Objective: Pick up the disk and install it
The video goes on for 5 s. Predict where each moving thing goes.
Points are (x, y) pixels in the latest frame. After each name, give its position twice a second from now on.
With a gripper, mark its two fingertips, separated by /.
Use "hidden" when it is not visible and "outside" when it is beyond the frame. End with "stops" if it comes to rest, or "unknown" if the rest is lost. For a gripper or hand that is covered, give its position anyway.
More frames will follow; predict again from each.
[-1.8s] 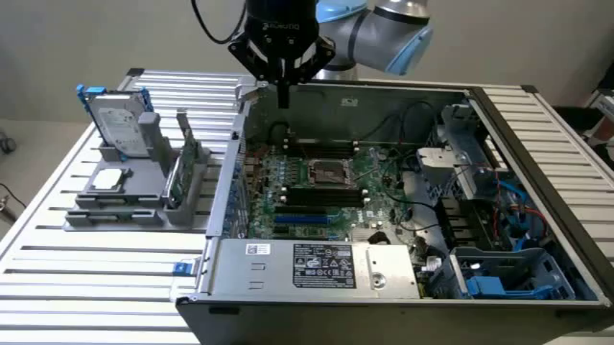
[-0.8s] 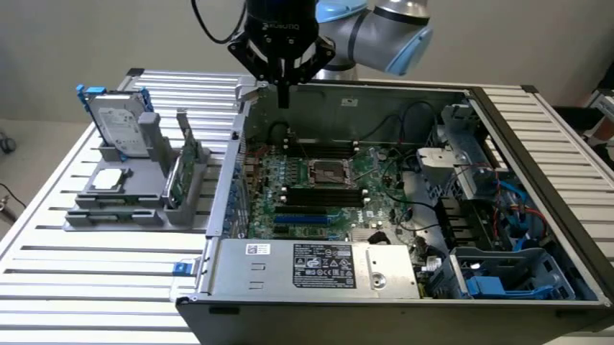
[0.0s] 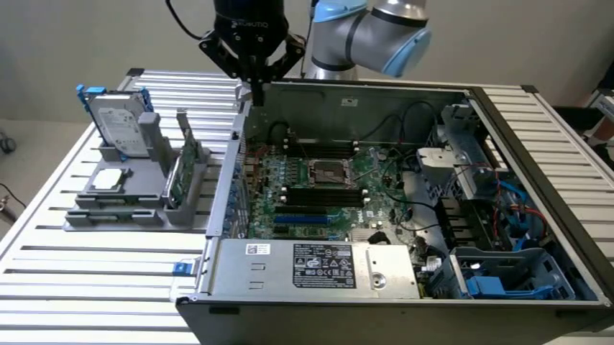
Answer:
gripper: (261, 108)/(260, 108) (245, 106)/(245, 106) (230, 103)/(229, 103) (215, 100)/(215, 100) (201, 98)/(201, 98) (187, 97)/(187, 96) (174, 95)/(173, 95) (160, 92)/(160, 92) (147, 89)/(147, 89) (134, 87)/(134, 87) (122, 83)/(122, 83)

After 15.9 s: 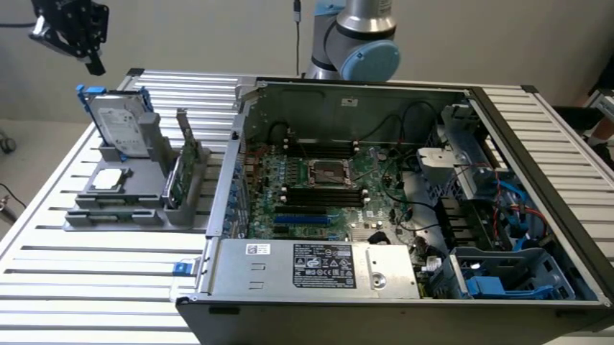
gripper: (101, 77)/(101, 77) (101, 77)/(100, 77) (100, 78)/(100, 78) (98, 79)/(97, 79) (95, 81)/(95, 81) (95, 81)/(95, 81) (96, 80)/(93, 84) (98, 78)/(89, 89) (99, 79)/(90, 92) (101, 83)/(94, 97) (103, 88)/(96, 101)

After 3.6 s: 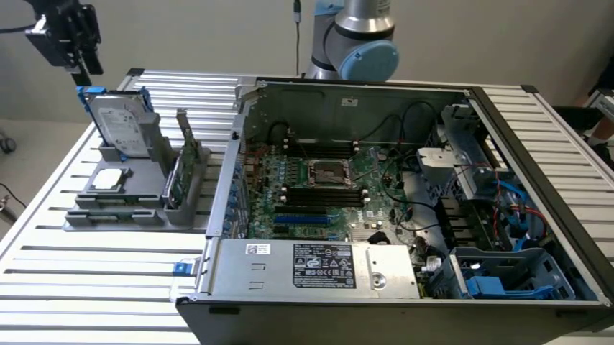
gripper: (98, 78)/(89, 89) (99, 80)/(91, 93) (101, 84)/(94, 97) (103, 88)/(96, 102) (103, 91)/(96, 104) (104, 93)/(96, 107) (105, 95)/(96, 109) (105, 98)/(96, 112) (107, 100)/(98, 114) stops

